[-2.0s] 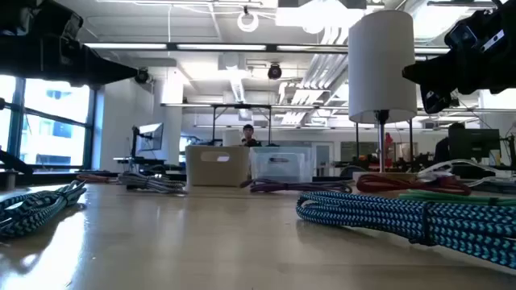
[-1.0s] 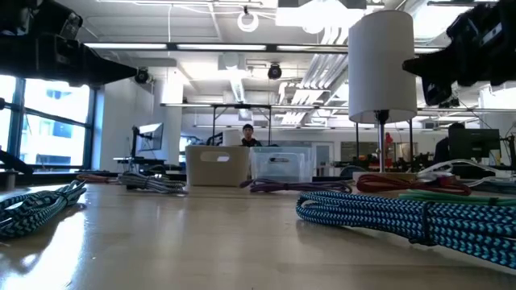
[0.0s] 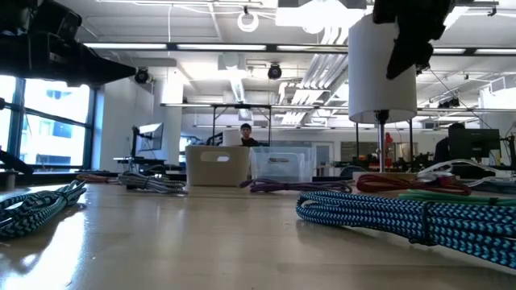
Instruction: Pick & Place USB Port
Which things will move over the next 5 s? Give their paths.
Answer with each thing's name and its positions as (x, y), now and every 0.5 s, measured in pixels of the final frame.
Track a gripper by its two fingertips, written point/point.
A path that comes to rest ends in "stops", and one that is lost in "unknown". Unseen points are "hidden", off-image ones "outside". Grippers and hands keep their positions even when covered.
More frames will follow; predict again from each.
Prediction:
red cable bundle: (413, 184) (413, 184) (413, 184) (413, 184) (413, 184) (373, 133) (306, 44) (264, 4) (254, 1) stops
robot's left gripper: (134, 75)/(134, 75) (133, 74)/(133, 74) (133, 75)/(133, 75) (131, 73)/(131, 73) (131, 65)/(131, 65) (128, 52)/(128, 52) (130, 2)/outside outside outside outside outside
robot's right gripper: (389, 74)/(388, 80) (414, 139)/(405, 140) (423, 171)/(412, 169) (424, 193)/(417, 187) (427, 206)/(427, 206) (377, 128)/(377, 128) (290, 13)/(290, 15) outside outside outside outside

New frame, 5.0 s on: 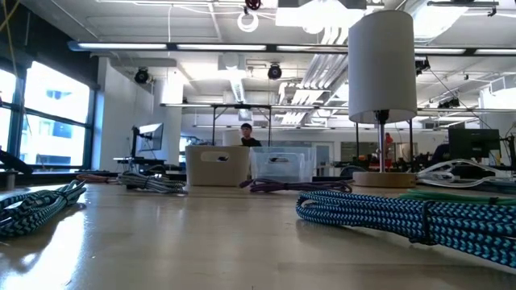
red cable bundle: (253, 2) (223, 27) (202, 59) (214, 111) (216, 128) hidden hidden hidden hidden hidden hidden
robot's left gripper: outside outside (208, 57)/(209, 57) (221, 105)/(221, 105) (219, 123)/(223, 119) (234, 103)/(239, 93) outside outside outside (110, 11)/(110, 11) (94, 41)/(93, 41)

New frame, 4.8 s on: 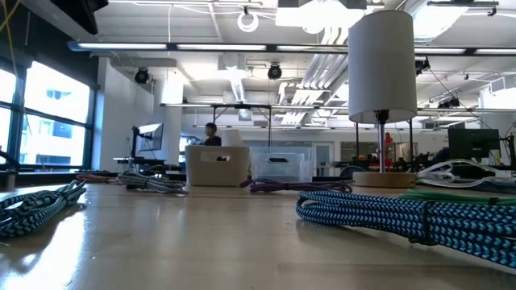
robot's left gripper: (95, 34)/(95, 34) (92, 52)/(90, 52) (103, 82)/(87, 78) (110, 127)/(97, 127) (122, 135)/(114, 135) (118, 149)/(104, 149) (118, 162)/(105, 161) (118, 168)/(105, 168) (120, 169)/(107, 168) (110, 181)/(96, 181) (110, 183)/(107, 183)

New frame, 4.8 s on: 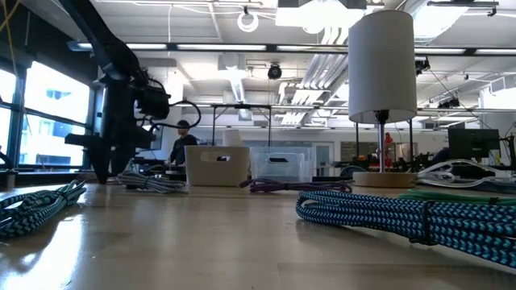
pink cable bundle: (102, 179) (106, 166) (110, 153) (160, 77) hidden hidden hidden hidden hidden hidden hidden
robot's left gripper: (115, 182)/(103, 183) (108, 183)/(107, 183) (119, 149)/(118, 149) (177, 42)/(177, 41) outside outside outside outside stops

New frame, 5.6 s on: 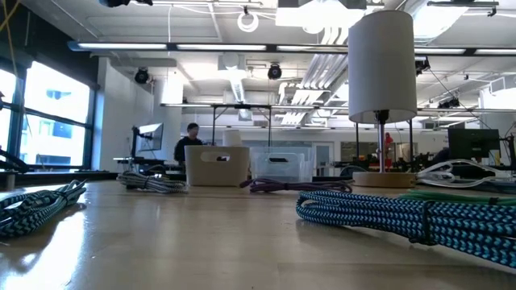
pink cable bundle: hidden hidden hidden hidden (255, 39) (266, 72) (276, 101) (277, 109) (278, 151) (279, 177) (279, 177)
robot's right gripper: outside outside outside (272, 16)/(273, 17) (254, 41)/(255, 41) (266, 85)/(267, 85) (274, 99)/(274, 99) (274, 107)/(275, 107) (271, 108)/(276, 109) (240, 86)/(249, 91) outside

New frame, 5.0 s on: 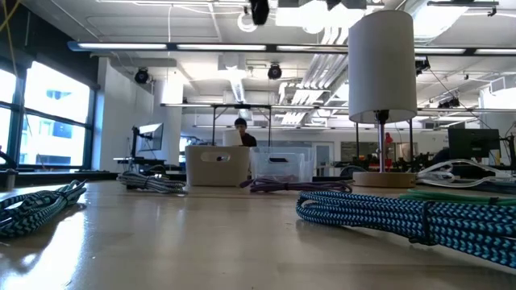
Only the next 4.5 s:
robot's left gripper: outside outside outside outside (141, 11)/(123, 7) (148, 58)/(128, 56) (154, 100)/(133, 99) (158, 132)/(137, 132) (159, 141)/(143, 140) (170, 156)/(151, 156)

